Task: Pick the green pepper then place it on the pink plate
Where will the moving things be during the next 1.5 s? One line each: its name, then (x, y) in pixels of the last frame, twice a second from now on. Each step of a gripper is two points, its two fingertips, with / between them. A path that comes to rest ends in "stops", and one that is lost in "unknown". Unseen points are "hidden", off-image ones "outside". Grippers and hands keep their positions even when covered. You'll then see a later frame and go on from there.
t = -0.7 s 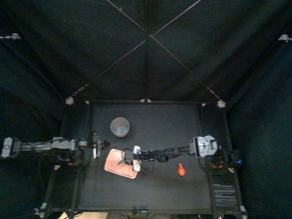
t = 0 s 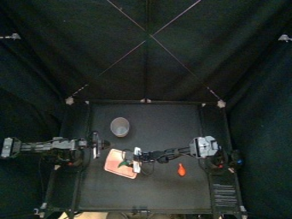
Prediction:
right gripper: (125, 159)/(125, 165) (134, 150)/(131, 158) (145, 145)/(148, 151) (153, 143)/(153, 148)

